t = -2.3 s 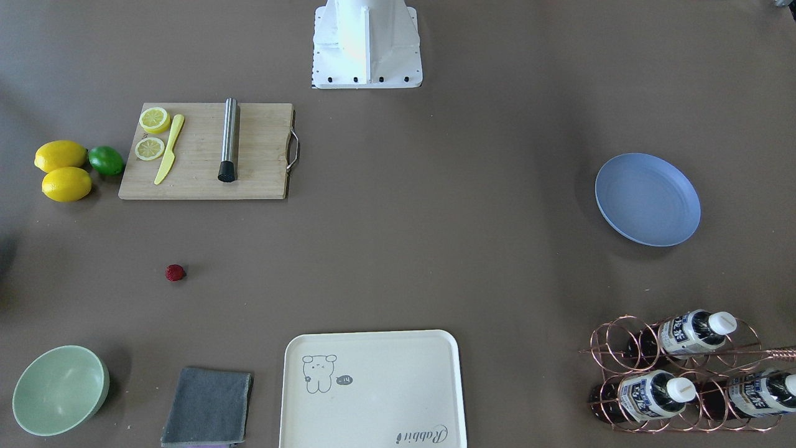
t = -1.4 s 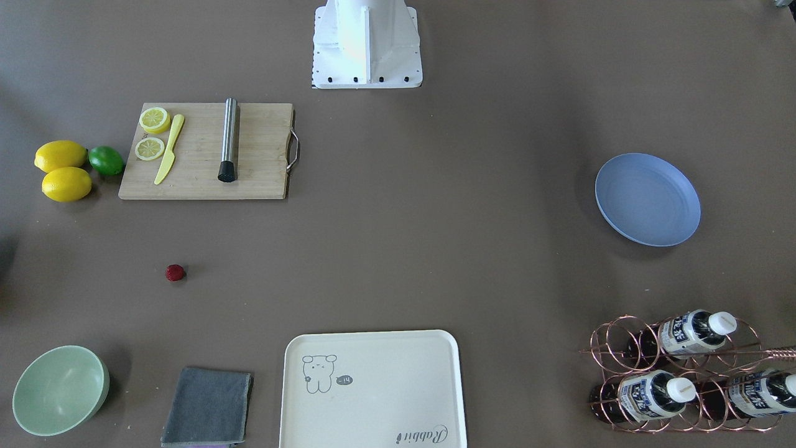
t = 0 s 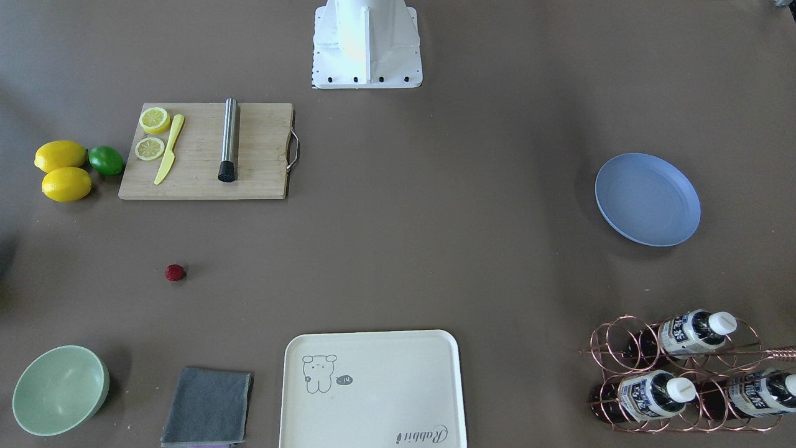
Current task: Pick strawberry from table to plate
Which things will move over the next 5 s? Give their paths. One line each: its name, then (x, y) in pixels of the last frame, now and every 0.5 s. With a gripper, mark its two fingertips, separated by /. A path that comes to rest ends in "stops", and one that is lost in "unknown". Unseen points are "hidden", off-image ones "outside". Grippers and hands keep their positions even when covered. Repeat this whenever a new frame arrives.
robot's left gripper: outside outside outside outside outside outside (793, 217)/(752, 211) (758, 221)/(719, 215) (721, 221)/(684, 215) (712, 219)/(682, 214) (691, 217)/(687, 217)
robot's right gripper: outside outside outside outside outside outside (2, 235)/outside (49, 247)/outside (56, 251)/(2, 256) stops

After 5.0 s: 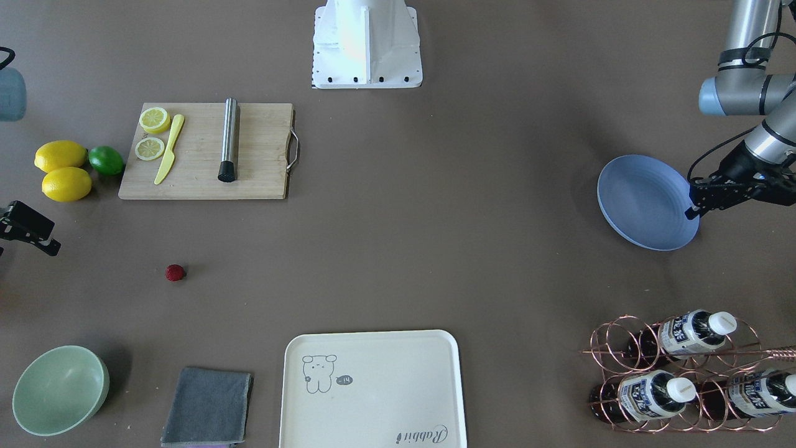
blue plate: (648, 203) (632, 204) (590, 199) (530, 189) (477, 185) (426, 181) (386, 178) (384, 176) (381, 173) (377, 168) (372, 163)
robot's left gripper: (690, 217)/(686, 216) (671, 207)/(670, 207) (665, 202)/(663, 202) (594, 184)/(592, 184) (501, 181)/(499, 181) (451, 172)/(449, 172) (440, 165)/(438, 165) (438, 163)/(436, 163) (437, 162)/(435, 162) (437, 162)/(435, 163) (427, 154)/(425, 154)
robot's right gripper: (55, 251)/(2, 256) (57, 250)/(3, 255) (68, 249)/(14, 255) (119, 250)/(66, 257) (170, 251)/(120, 256) (184, 265)/(135, 270) (191, 272)/(144, 277) (203, 268)/(160, 272) (194, 272)/(162, 275) (188, 275)/(165, 277) (185, 277)/(169, 279)

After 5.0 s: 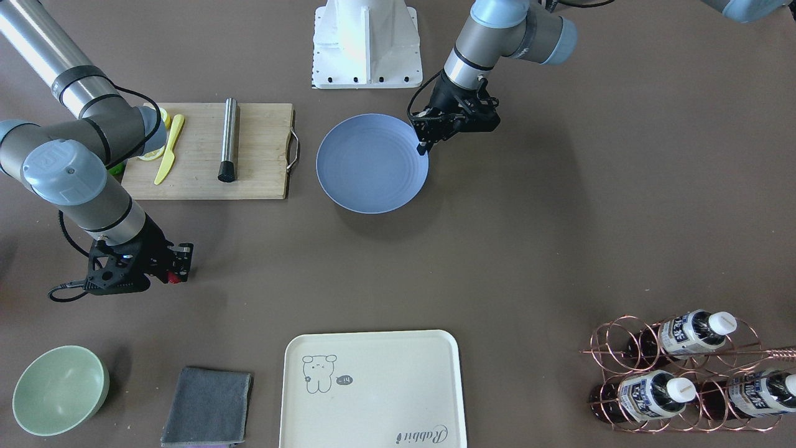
red strawberry: (174, 275) (173, 276) (179, 272) (211, 251) (254, 222) (297, 192) (340, 162) (350, 165) (358, 170) (363, 174) (367, 176)
robot's left gripper: (426, 154)/(424, 154) (421, 159)/(419, 159) (439, 170)/(413, 171) (505, 203)/(464, 196) (587, 227)/(540, 219) (676, 223)/(627, 215) (765, 205)/(714, 197) (793, 201)/(741, 192) outside/(748, 192) stops
robot's right gripper: (185, 278)/(169, 279) (183, 279)/(167, 280) (189, 278)/(173, 280) (217, 250)/(201, 252) (268, 217)/(252, 219) (320, 189)/(305, 191) (348, 166)/(334, 168) (365, 166)/(352, 167) (366, 175)/(353, 177) (370, 180)/(357, 181) (382, 180)/(357, 183)

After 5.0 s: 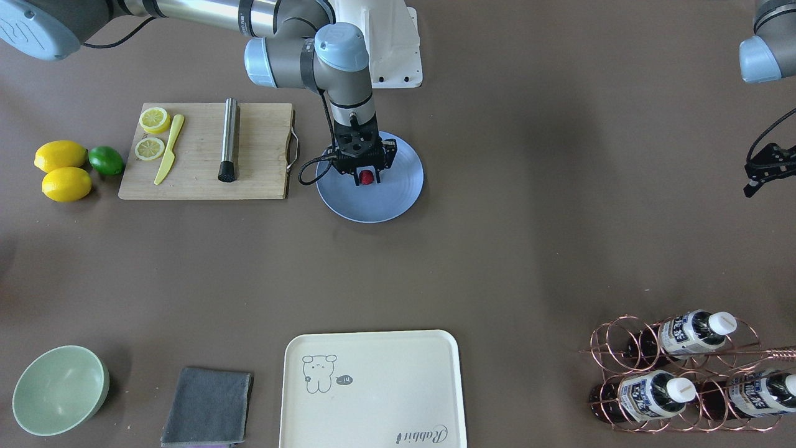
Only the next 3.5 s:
robot's left gripper: outside/(749, 195) outside/(749, 195) outside/(792, 183) outside outside stops
robot's right gripper: (383, 179)/(357, 182) (380, 172)/(337, 176) (270, 203)/(219, 205) (98, 214)/(39, 223) outside outside outside outside

